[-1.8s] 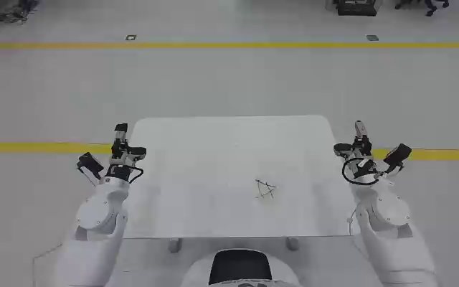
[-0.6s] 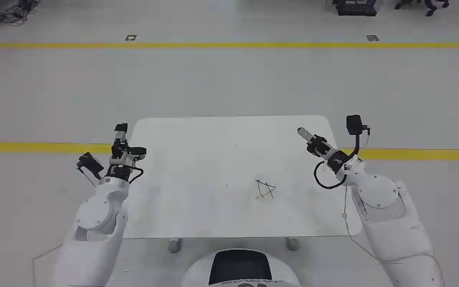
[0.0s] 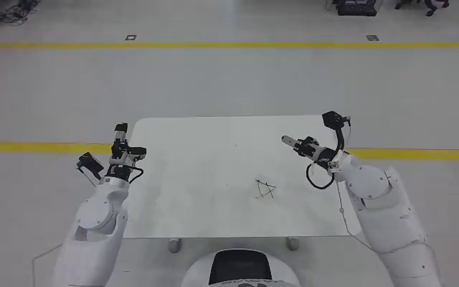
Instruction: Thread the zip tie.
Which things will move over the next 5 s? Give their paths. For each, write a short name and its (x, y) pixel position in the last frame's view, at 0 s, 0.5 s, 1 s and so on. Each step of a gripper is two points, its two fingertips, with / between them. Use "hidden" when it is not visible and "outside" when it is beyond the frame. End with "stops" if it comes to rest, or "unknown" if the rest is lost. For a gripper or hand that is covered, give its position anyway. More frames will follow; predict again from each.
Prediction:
robot's right gripper: (282, 138)/(305, 144) (272, 148)/(298, 150) (256, 167)/(287, 159) (255, 171)/(285, 162) (251, 184)/(282, 170) (251, 188)/(283, 173) (253, 189)/(285, 175) (253, 190)/(284, 177) (246, 187)/(278, 176) (247, 185)/(277, 175) (254, 185)/(271, 179)

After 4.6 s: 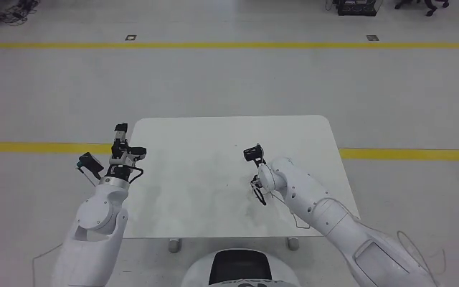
black zip tie: (260, 189) (260, 189) (260, 189) (260, 189) (260, 189) (260, 189) (260, 189) (260, 189) hidden hidden (270, 182)
robot's right gripper: (249, 184)/(275, 175) (254, 185)/(270, 180) (254, 188)/(269, 183) (255, 190)/(266, 186) (256, 189)/(264, 187) (257, 189)/(261, 188) (259, 189)/(261, 188) (260, 189)/(261, 188) (260, 187)/(260, 187) (260, 184)/(260, 183) (268, 179)/(269, 179)

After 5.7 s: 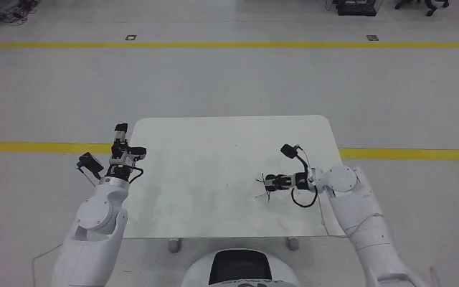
black zip tie: (265, 184) (268, 185) (268, 184) (270, 180) (265, 178) (258, 174) (258, 173) (259, 174) (261, 176) stops
robot's left gripper: (140, 150)/(123, 125) (140, 150)/(123, 125) (140, 150)/(123, 125) (140, 150)/(123, 125) (140, 150)/(123, 125) (140, 150)/(123, 125) (173, 169)/(165, 144) (186, 175)/(180, 151) (230, 192)/(236, 169) (240, 192)/(247, 172) (250, 192)/(257, 173)
robot's right gripper: (264, 184)/(264, 184) (266, 184)/(266, 184) (266, 180)/(266, 180) (270, 179)/(270, 179) (262, 173)/(262, 173) (257, 170)/(257, 170) (259, 168)/(259, 168) (258, 171)/(258, 171) (264, 173)/(264, 173) stops

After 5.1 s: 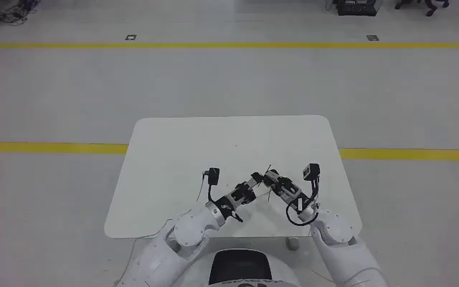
black zip tie: (264, 177) (264, 177) (263, 177) (263, 176) (261, 177) (260, 177) (261, 177) (261, 177) (258, 178) (255, 182) (254, 187)
robot's left gripper: (249, 191)/(260, 176) (251, 188)/(265, 180) (253, 187)/(260, 177) (254, 187)/(261, 176) (254, 187)/(260, 176) (256, 183)/(259, 176) (258, 180)/(259, 178) (258, 180)/(259, 180) (259, 181)/(259, 181) (253, 185)/(253, 185) (254, 188)/(254, 188)
robot's right gripper: (265, 172)/(265, 173) (265, 173)/(265, 173) (264, 173)/(264, 173) (263, 171)/(263, 172) (263, 173)/(263, 173) (262, 173)/(262, 173) (263, 173)/(263, 173) (263, 173)/(263, 173) (263, 173)/(263, 174) (276, 171)/(269, 185) (282, 170)/(273, 188)

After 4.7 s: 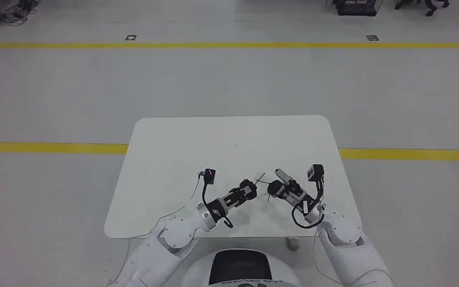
black zip tie: (255, 184) (254, 189) (253, 193) (253, 206) (253, 208) (252, 207) (252, 207) (253, 208) (253, 208) (255, 206) (257, 204)
robot's left gripper: (254, 185)/(254, 185) (251, 194)/(251, 194) (249, 196)/(249, 196) (249, 206)/(249, 206) (249, 212)/(249, 211) (248, 208)/(248, 208) (248, 209)/(248, 209) (248, 210)/(248, 210) (248, 210)/(248, 210) (247, 213)/(245, 199) (245, 217)/(243, 195)
robot's right gripper: (277, 170)/(270, 186) (284, 176)/(274, 193) (279, 185)/(270, 202) (278, 190)/(269, 208) (281, 187)/(267, 208) (273, 197)/(265, 209) (270, 201)/(266, 209) (267, 203)/(266, 208) (266, 205)/(266, 206) (268, 203)/(268, 203) (267, 200)/(267, 201)

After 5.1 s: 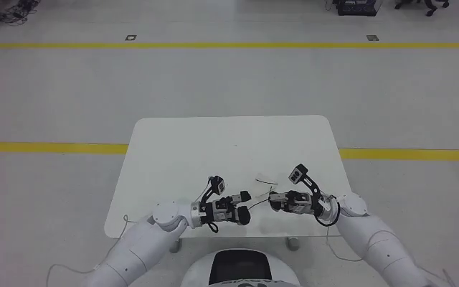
robot's left gripper: (249, 217)/(248, 195) (254, 213)/(254, 191) (256, 212)/(255, 189) (258, 212)/(257, 188) (257, 212)/(256, 188) (258, 212)/(255, 187) (259, 212)/(256, 188) (262, 207)/(262, 199) stops

